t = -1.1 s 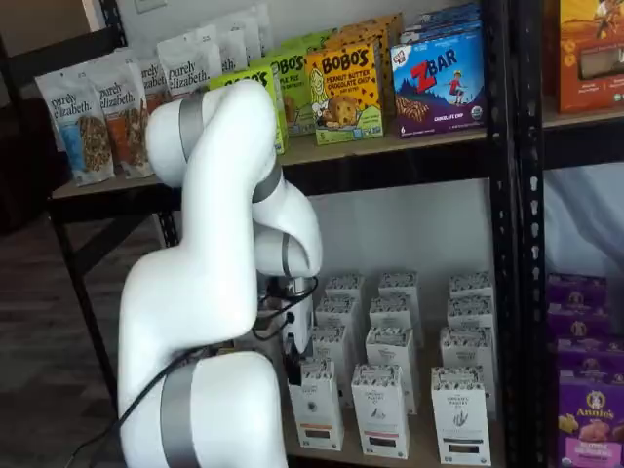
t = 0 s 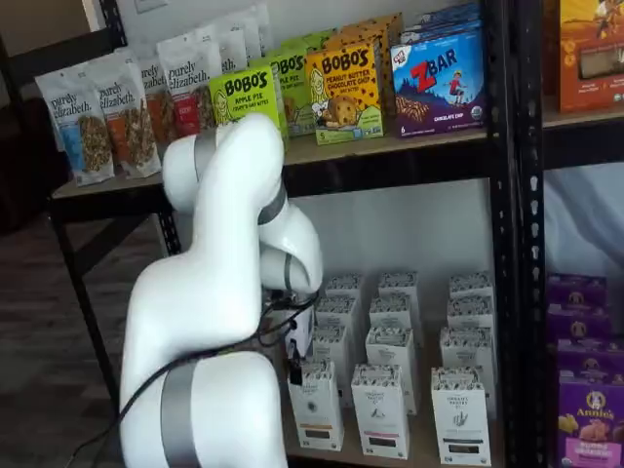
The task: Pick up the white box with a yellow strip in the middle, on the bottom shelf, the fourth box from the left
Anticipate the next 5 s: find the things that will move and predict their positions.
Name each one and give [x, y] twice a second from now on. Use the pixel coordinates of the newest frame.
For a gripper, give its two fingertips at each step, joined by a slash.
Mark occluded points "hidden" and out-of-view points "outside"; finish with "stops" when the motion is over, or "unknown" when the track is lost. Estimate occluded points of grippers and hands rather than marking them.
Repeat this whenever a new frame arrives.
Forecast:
gripper: [297, 373]/[306, 346] [300, 373]/[309, 345] [305, 373]/[314, 346] [310, 374]/[319, 348] [309, 379]/[317, 354] [308, 385]/[317, 360] [308, 386]/[316, 364] stops

